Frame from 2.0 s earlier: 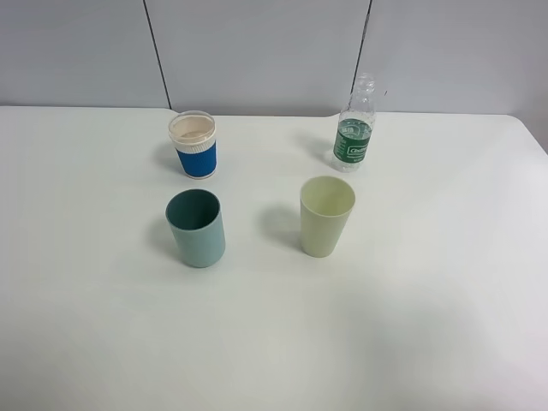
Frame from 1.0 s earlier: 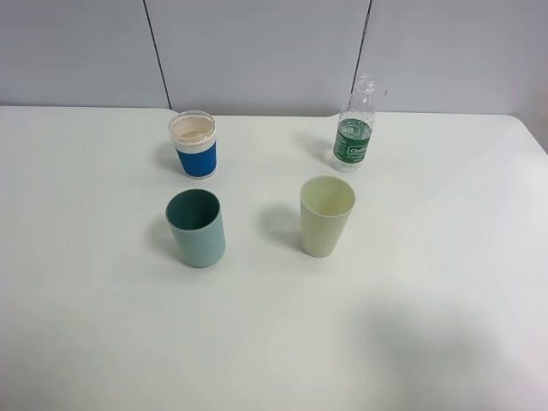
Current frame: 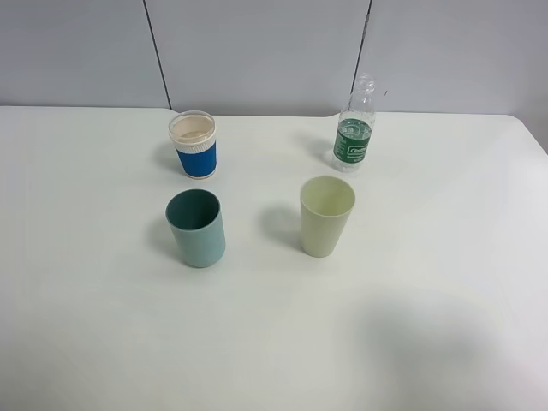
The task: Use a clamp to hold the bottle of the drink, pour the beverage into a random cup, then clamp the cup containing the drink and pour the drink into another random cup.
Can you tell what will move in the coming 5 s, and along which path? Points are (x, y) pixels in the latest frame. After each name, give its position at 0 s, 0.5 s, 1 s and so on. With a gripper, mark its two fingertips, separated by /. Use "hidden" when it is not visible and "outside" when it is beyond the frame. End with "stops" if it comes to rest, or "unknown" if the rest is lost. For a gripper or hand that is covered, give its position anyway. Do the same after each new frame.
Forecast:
black robot gripper: outside outside outside outside outside outside outside outside (52, 155)/(8, 134) (81, 147)/(27, 130) (104, 149)/(54, 130)

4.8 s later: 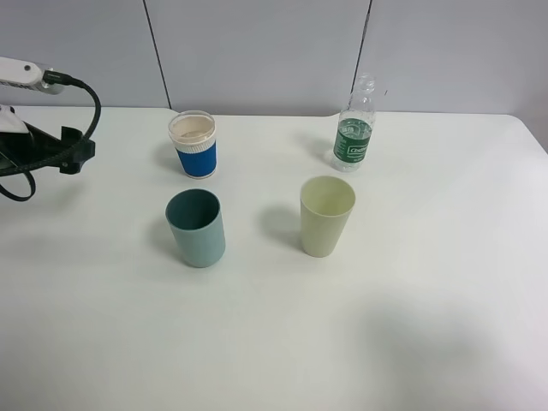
black robot gripper: (94, 147)/(41, 131) (114, 151)/(68, 130) (134, 155)/(94, 129) (152, 159)/(120, 128) (164, 164)/(141, 130) (174, 169)/(158, 133) (190, 168)/(173, 127) (203, 163)/(185, 121) (215, 164)/(194, 122) (218, 165)/(199, 126) (221, 168)/(201, 131)

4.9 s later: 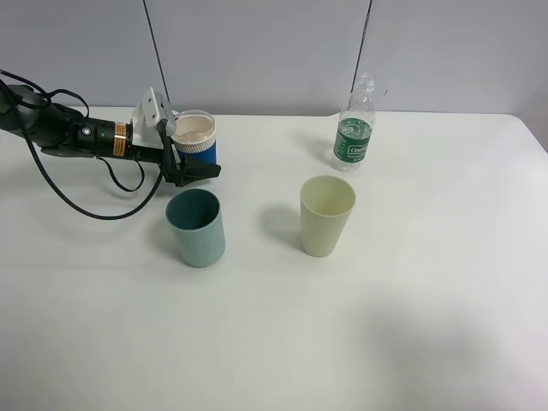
paper cup with blue sleeve: (194, 145) (195, 136) (191, 126) (164, 113) (118, 118) (98, 132) (111, 144) (135, 157) (143, 163) stops
black robot gripper: (221, 170)/(200, 132) (219, 157)/(201, 129) (214, 143)/(197, 123) (193, 126)/(167, 112) (153, 131)/(117, 121) (134, 150)/(93, 135) (147, 165)/(106, 143) (163, 179)/(124, 148) (161, 184)/(129, 146) (154, 182)/(134, 140) (148, 180)/(137, 134)

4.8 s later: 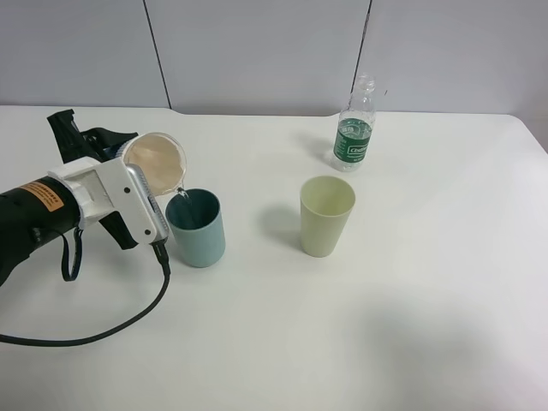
paper cup with blue sleeve: (143, 161) (143, 160) (144, 159) (144, 157) (146, 157) (149, 158) (150, 157) (148, 150) (128, 135) (85, 118) (66, 145)
black robot gripper: (150, 181)/(137, 135) (145, 178)/(138, 130) (140, 175)/(139, 126) (137, 171)/(139, 122) (133, 167)/(142, 120) (130, 163)/(147, 118) (135, 163)/(147, 118) (151, 167)/(138, 119) (151, 156)/(116, 117) (124, 132)/(78, 117) (101, 152)/(59, 143)

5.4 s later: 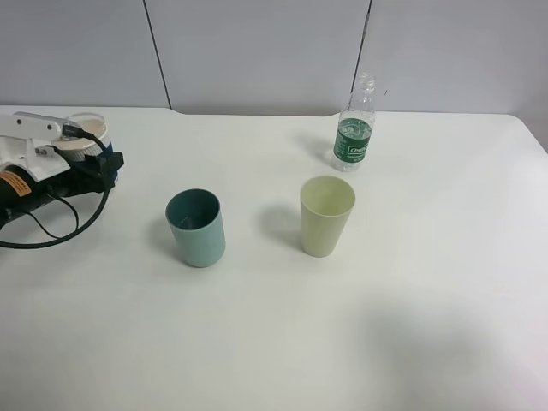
paper cup with blue sleeve: (90, 150) (126, 151) (146, 159) stops
black robot gripper: (122, 157)/(84, 144) (156, 160)/(125, 145) (175, 173)/(149, 152) (178, 176)/(147, 149) (179, 176)/(144, 145) (180, 176)/(144, 144) (177, 162)/(142, 136) (167, 135)/(131, 119) (138, 94)/(91, 80) (104, 38)/(44, 27) outside

